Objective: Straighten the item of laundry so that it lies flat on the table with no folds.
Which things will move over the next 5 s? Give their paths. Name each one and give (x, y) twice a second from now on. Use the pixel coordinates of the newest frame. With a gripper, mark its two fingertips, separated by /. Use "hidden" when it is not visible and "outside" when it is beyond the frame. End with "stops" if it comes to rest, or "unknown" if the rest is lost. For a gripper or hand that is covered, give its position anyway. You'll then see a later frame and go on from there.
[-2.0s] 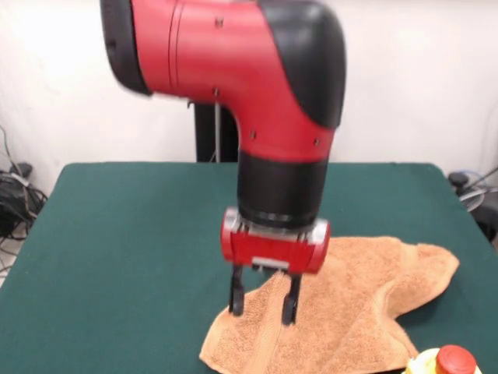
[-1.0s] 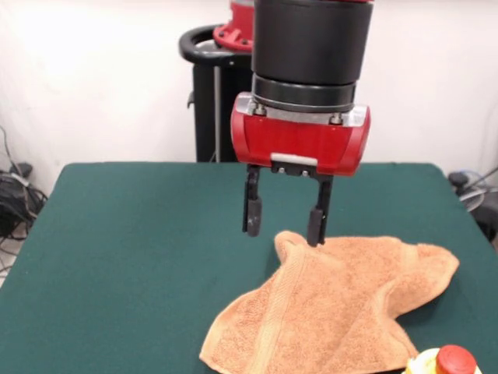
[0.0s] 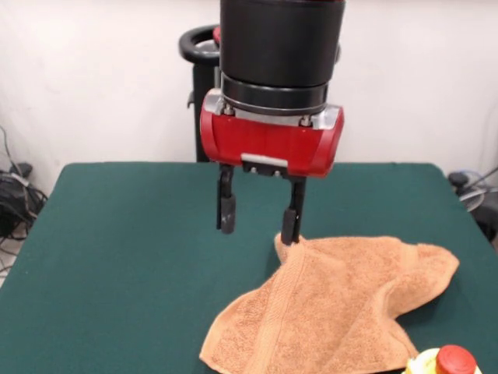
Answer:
gripper: (283, 239)/(239, 231) (298, 211)/(258, 205) (300, 240)/(262, 234) (297, 279)/(260, 273) (336, 271)/(297, 266) (382, 231)/(337, 227) (365, 211)/(317, 206) (342, 251)/(293, 245) (347, 282)/(300, 276) (334, 282)/(288, 275) (327, 268)/(281, 259)

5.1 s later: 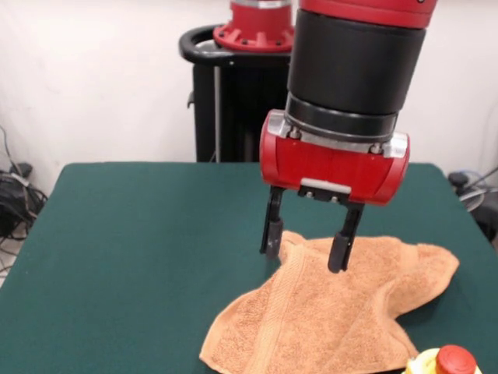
gripper: (328, 267)/(282, 258) (329, 243)/(282, 234) (311, 225)/(264, 215) (292, 230)/(246, 220) (284, 224)/(241, 215) (287, 201)/(249, 193) (280, 183)/(246, 175) (264, 182)/(232, 174) (250, 190)/(219, 182) (241, 193)/(212, 185) (233, 183)/(203, 174)

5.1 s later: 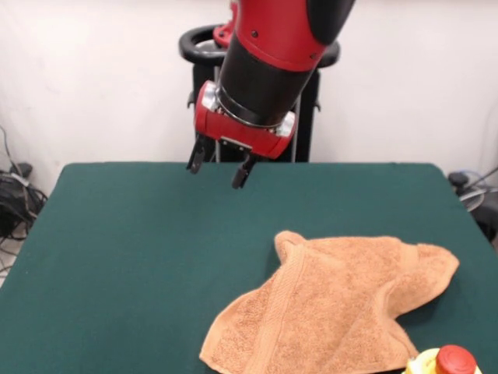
gripper: (232, 182)/(202, 173) (232, 183)/(202, 174) (231, 210)/(199, 201) (222, 257)/(185, 249) (256, 235)/(224, 228) (264, 181)/(238, 174) (255, 193)/(228, 186) (254, 211)/(227, 204) (254, 225)/(228, 219) (256, 236)/(230, 230) (269, 244)/(243, 239)

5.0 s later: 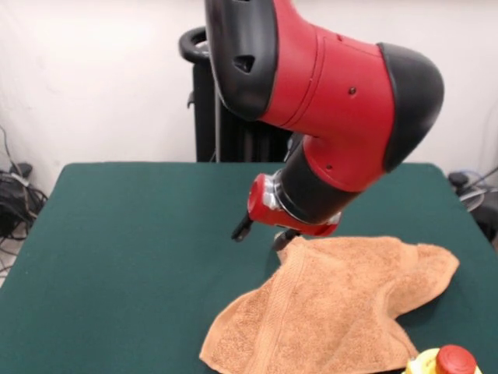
gripper: (269, 244)/(243, 239) (283, 242)/(256, 237) (284, 244)/(256, 238) (285, 282)/(258, 277) (276, 314)/(248, 309) (273, 348)/(244, 343) outside outside outside (234, 342)/(199, 333) (170, 301)/(134, 290)

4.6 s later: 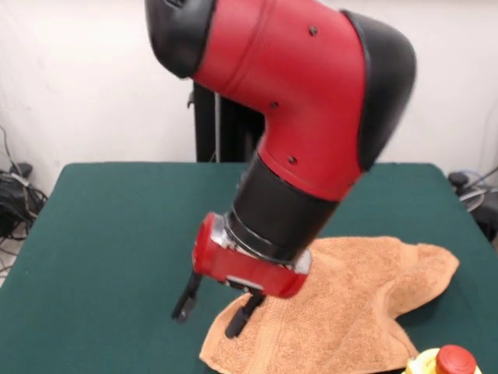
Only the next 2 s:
gripper: (230, 336)/(195, 326) (150, 291)/(113, 279) (77, 249)/(39, 235) (68, 227)/(29, 213) (76, 233)/(36, 220)

